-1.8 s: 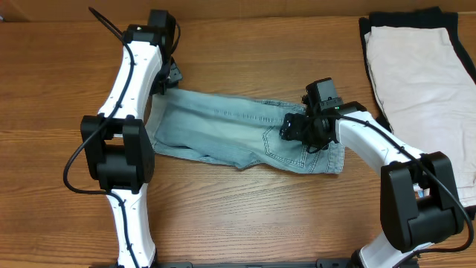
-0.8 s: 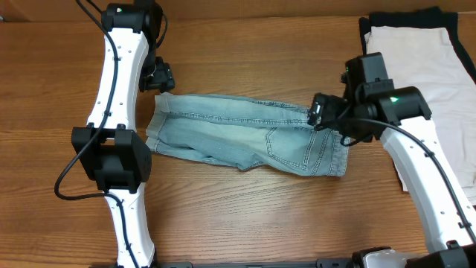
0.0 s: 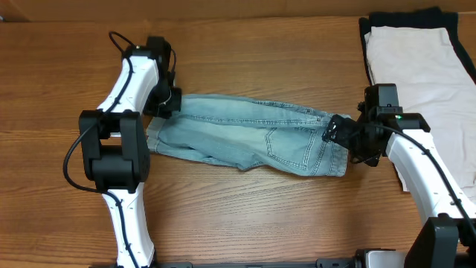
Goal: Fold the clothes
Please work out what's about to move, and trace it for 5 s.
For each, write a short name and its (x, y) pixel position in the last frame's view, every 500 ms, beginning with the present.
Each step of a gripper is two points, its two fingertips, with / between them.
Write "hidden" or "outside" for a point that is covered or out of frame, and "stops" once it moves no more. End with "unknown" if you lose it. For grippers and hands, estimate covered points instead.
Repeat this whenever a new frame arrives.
light blue denim shorts: (249, 135) (249, 134) (249, 134) (258, 134) (266, 135) (270, 132) (266, 126) (281, 123) (301, 120) (293, 124) (278, 129)
robot's left gripper: (169, 116)/(169, 116) (170, 118)/(170, 118) (170, 118)/(170, 118) (169, 118)/(170, 118) (198, 127)/(198, 127) (220, 124)/(220, 124) (209, 120)/(215, 121) (219, 117)/(225, 118) (226, 125)/(226, 125) (227, 131)/(227, 131) (227, 130)/(227, 130)
robot's right gripper: (324, 135)/(354, 152) (323, 137)/(351, 155) (322, 140)/(341, 154) (325, 143)/(326, 144) (355, 133)/(356, 134) (305, 117)/(307, 118) (314, 110)/(316, 111) (364, 99)/(367, 100) (368, 92)/(370, 93) (363, 92)/(366, 92) (307, 101)/(310, 101)

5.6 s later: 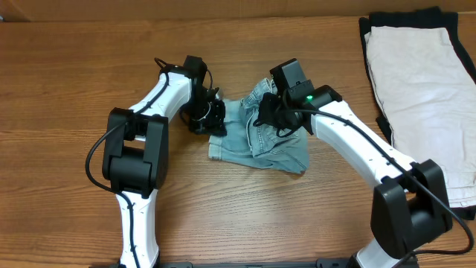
light blue denim shorts: (262, 135) (252, 133) (249, 132) (249, 131) stops
robot's left gripper: (224, 132)/(225, 132) (204, 111)/(215, 110) (171, 72)/(186, 69) (159, 76)/(174, 72) (169, 84)/(197, 80) (237, 96)/(237, 96) (221, 122)/(221, 122) (213, 124)/(214, 124) (175, 104)/(210, 106) (170, 113)/(206, 113) (180, 135)/(212, 131)
robot's right gripper: (264, 115)/(266, 116) (260, 114)/(262, 114) (225, 118)/(251, 122) (202, 128)/(226, 126) (291, 87)/(321, 102) (344, 86)/(373, 107) (345, 87)/(375, 108) (345, 88)/(375, 109) (345, 89)/(375, 109) stops

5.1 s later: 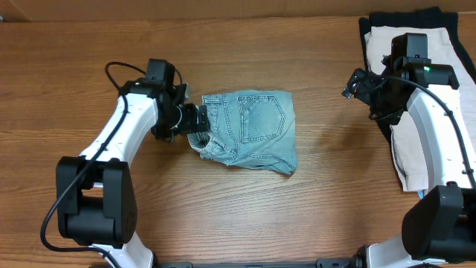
light blue denim shorts: (246, 130) (247, 130) (253, 131) (265, 132) (259, 125) (245, 112) (167, 83) (96, 78) (93, 72) stops
robot's left gripper: (178, 131)/(209, 125) (190, 133)/(218, 127) (212, 126)/(235, 125) (233, 126)/(234, 126) (230, 125)/(232, 124) (217, 119)/(218, 119) (143, 105)/(144, 103) (84, 113)/(83, 111) (84, 106)/(84, 103) (86, 108)/(85, 93) (92, 132)/(88, 100)

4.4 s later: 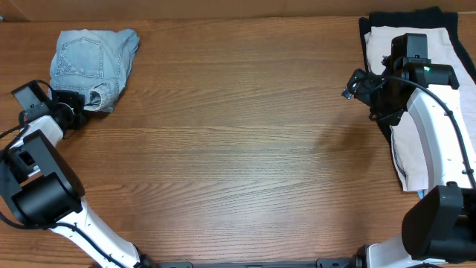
robot's left gripper: (85, 103)/(85, 99) (92, 122)/(87, 92) (49, 126)/(48, 87) (63, 134)/(65, 94) (86, 149)/(86, 111) (101, 142)/(98, 104) (119, 95)/(128, 71) (137, 80)/(137, 69) (177, 66)/(178, 85) (212, 62)/(210, 81) (212, 62)/(210, 81)
robot's right gripper: (344, 93)/(375, 112) (344, 93)/(375, 111) (344, 92)/(375, 111) (344, 93)/(375, 112) (344, 93)/(375, 112) (344, 93)/(375, 112) (344, 93)/(375, 112) (344, 94)/(375, 113) (345, 87)/(376, 105) (344, 86)/(376, 103) (343, 85)/(375, 101)

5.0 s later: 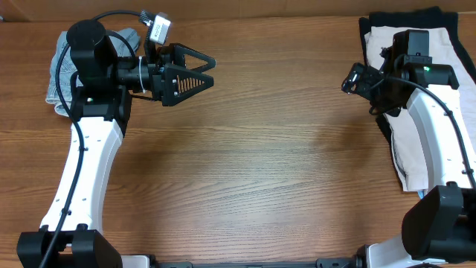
robot's left gripper: (212, 62)/(210, 81) (210, 54)/(212, 75) (174, 70)/(197, 56) (127, 79)/(168, 64) (117, 86)/(159, 71) stops
robot's right gripper: (343, 85)/(375, 101) (336, 80)/(368, 91) (345, 71)/(382, 79) (361, 98)/(407, 101) (375, 123)/(426, 127) (379, 113)/(431, 118) (373, 87)/(425, 84) (341, 143)/(383, 134) (335, 154)/(375, 146) stops

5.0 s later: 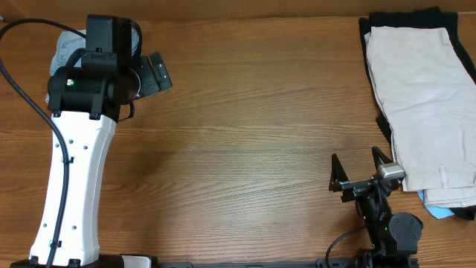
robot's left gripper: (116, 86)/(158, 71) (103, 93)/(148, 77) (97, 148)/(137, 130) (113, 151)/(152, 146) (114, 151)/(157, 150) (121, 158)/(162, 157) stops

